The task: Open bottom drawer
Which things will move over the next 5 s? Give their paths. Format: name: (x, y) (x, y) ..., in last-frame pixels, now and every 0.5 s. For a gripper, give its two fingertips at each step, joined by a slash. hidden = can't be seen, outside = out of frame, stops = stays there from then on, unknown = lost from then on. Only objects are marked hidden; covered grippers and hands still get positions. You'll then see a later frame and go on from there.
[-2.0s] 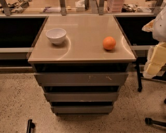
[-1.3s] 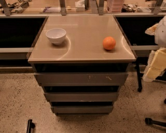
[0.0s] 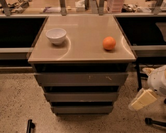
white robot gripper with yellow fingers: (131, 108)/(143, 69) (122, 116)/(137, 86) (116, 119)/(132, 96) (114, 121)/(131, 100) (112, 121)/(131, 105) (110, 121)/(127, 109) (109, 121)/(125, 111) (106, 121)/(121, 112) (104, 121)/(119, 112) (102, 122)/(116, 113) (100, 121)/(115, 111)

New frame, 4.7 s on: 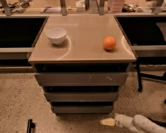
white robot gripper with yellow fingers: (101, 122)/(115, 114) (100, 120)/(115, 110) (98, 118)/(114, 107) (100, 116)/(111, 108) (102, 113)/(107, 109) (103, 111)/(105, 110) (103, 111)/(104, 110) (103, 111)/(104, 110) (104, 109)/(105, 108) (105, 106)/(107, 105) (107, 102)/(108, 102)

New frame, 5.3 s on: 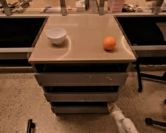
gray drawer: (82, 108) (82, 108) (82, 109) (82, 110) (82, 110) (82, 111) (82, 111) stops
white robot gripper with yellow fingers: (107, 102)/(109, 102) (104, 102)/(106, 101) (101, 102)/(102, 101) (101, 102)/(102, 101) (100, 102)/(101, 101) (98, 105)/(99, 104) (96, 108)/(97, 107) (96, 108)/(97, 107) (96, 109)/(97, 107) (96, 109)/(97, 108) (96, 110)/(97, 109)

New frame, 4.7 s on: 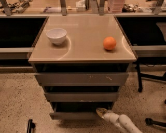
gray drawer: (82, 112) (82, 113) (82, 113) (82, 113) (82, 114) (82, 116) (82, 118) (82, 121) stops
white robot gripper with yellow fingers: (96, 110)/(97, 108) (96, 111)/(97, 109) (97, 109)/(98, 108) (97, 109)/(98, 108) (95, 112)/(96, 110) (94, 115)/(94, 114) (93, 119)/(94, 118) (94, 120)/(95, 119) (95, 118)/(97, 117) (95, 119)/(99, 116) (93, 120)/(102, 115)

